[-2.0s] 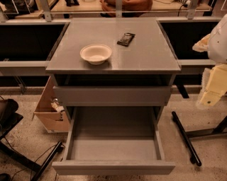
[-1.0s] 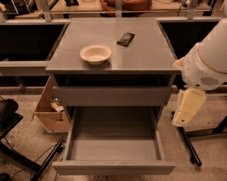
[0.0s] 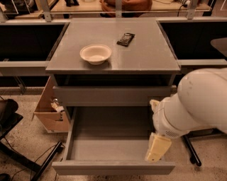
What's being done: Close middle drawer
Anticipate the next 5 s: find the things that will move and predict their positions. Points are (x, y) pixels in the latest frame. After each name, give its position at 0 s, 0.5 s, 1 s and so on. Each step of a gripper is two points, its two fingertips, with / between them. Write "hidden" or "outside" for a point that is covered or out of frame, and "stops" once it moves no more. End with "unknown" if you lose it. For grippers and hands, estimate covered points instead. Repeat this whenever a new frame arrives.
robot gripper: (150, 102)/(150, 161) (147, 113)/(144, 171) (145, 118)/(141, 174) (140, 128)/(138, 176) (134, 153)/(135, 178) (135, 158)/(135, 178) (136, 163)/(135, 179) (134, 167)/(134, 180) (132, 170)/(133, 180) (131, 173)/(132, 180) outside

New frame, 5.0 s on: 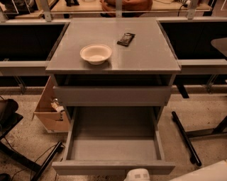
grey drawer: (114, 139) (114, 139) (115, 137) (114, 131) (114, 128) (114, 127) (114, 124) (114, 121) (114, 118) (114, 115) (114, 114)
robot gripper: outside outside (124, 170)/(124, 177) (122, 163)/(122, 171) (122, 160)/(122, 168) (124, 153)/(124, 162) (125, 146)/(125, 155) (126, 141)/(126, 149) (127, 138)/(127, 146) (128, 133)/(128, 141) (130, 128)/(130, 135)

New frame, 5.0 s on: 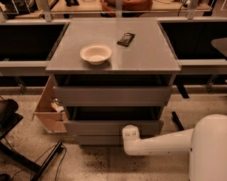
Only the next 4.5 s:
robot gripper: (130, 128)/(130, 135) (130, 126)/(130, 134) (130, 126)/(130, 134) (130, 126)/(130, 133) (131, 121)/(130, 130) (131, 121)/(130, 130) (131, 123)/(130, 131) (133, 128)/(133, 136) (139, 133)/(139, 141) (144, 135)/(144, 143)

